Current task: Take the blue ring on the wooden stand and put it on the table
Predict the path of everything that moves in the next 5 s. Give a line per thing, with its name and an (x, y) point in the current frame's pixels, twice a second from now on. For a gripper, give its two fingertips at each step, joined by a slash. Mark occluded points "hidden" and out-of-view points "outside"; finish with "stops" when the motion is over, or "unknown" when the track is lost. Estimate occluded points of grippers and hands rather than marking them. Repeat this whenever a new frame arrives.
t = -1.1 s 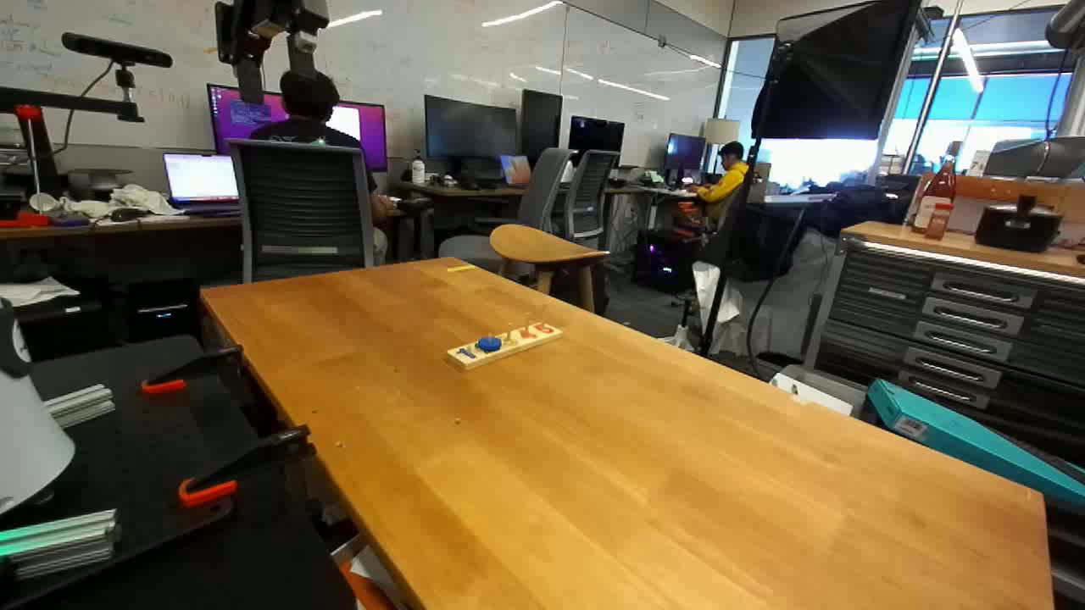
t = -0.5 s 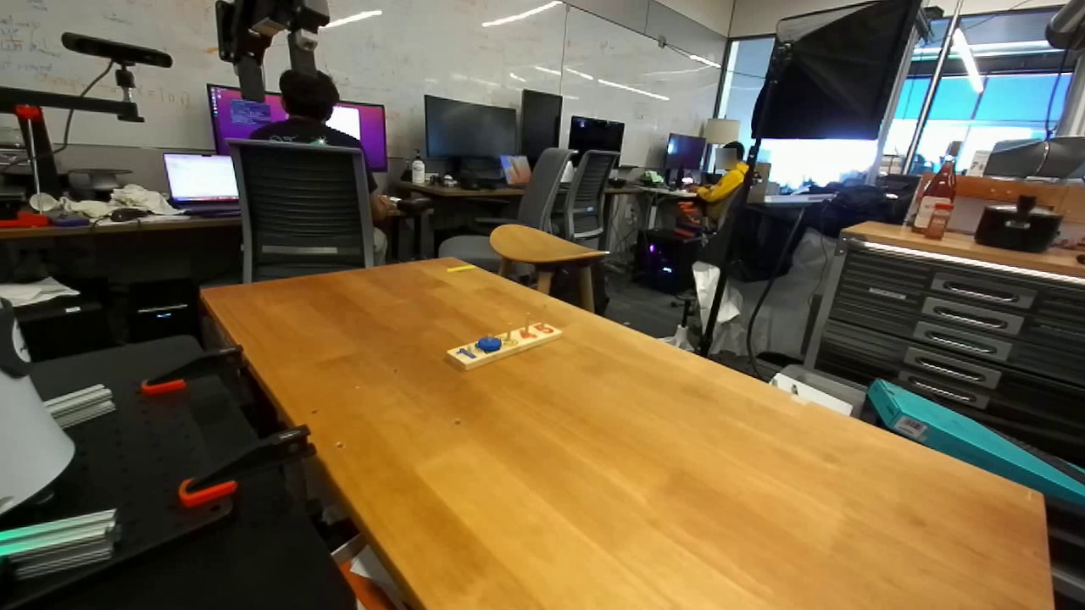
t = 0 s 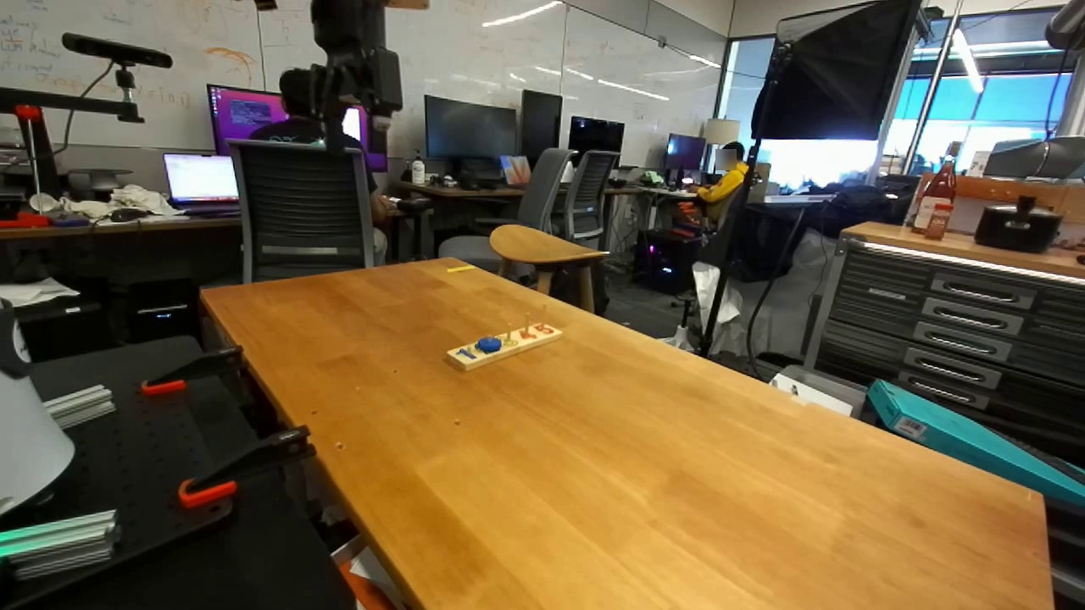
blue ring: (488, 344) (488, 344) (488, 344) (488, 344) (488, 344) (488, 344) (488, 344) (491, 344) (498, 344) (536, 311) (570, 339)
gripper: (379, 154)/(339, 156) (462, 230)/(431, 216) (488, 289)/(459, 271) (493, 312)/(463, 295) (504, 342)/(476, 322) (497, 362)/(471, 340) (499, 352)/(474, 331) (500, 349)/(486, 336) (509, 351)/(498, 341) (541, 304)/(532, 296) (591, 353)/(583, 342)

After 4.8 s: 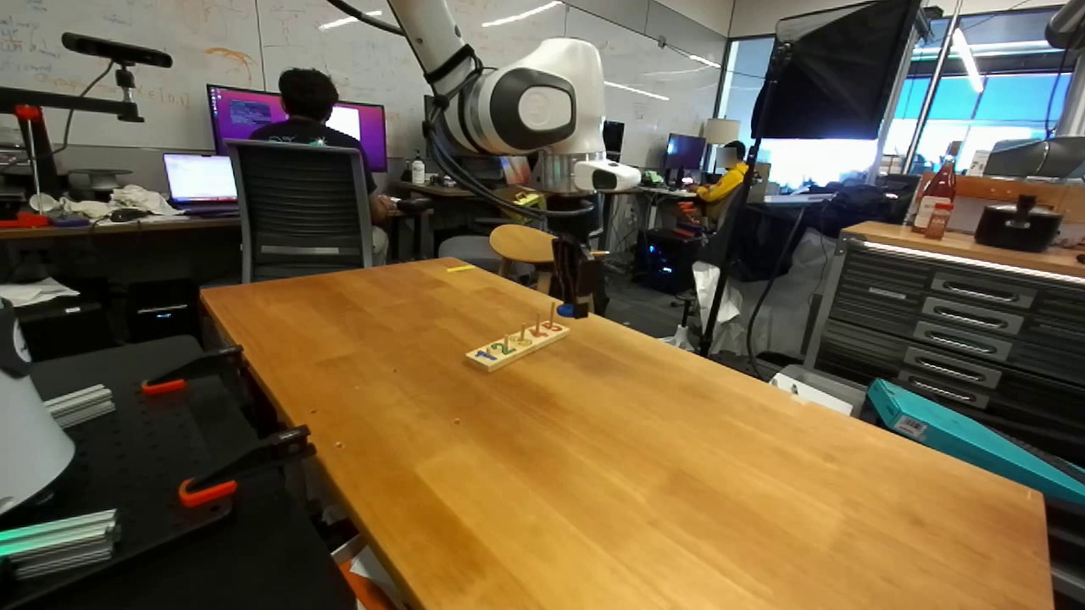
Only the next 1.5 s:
blue ring: (570, 310) (570, 382) (566, 392) (565, 395)
gripper: (580, 317)/(571, 308) (583, 394)/(575, 382) (555, 352)/(537, 334) (507, 234)/(479, 226)

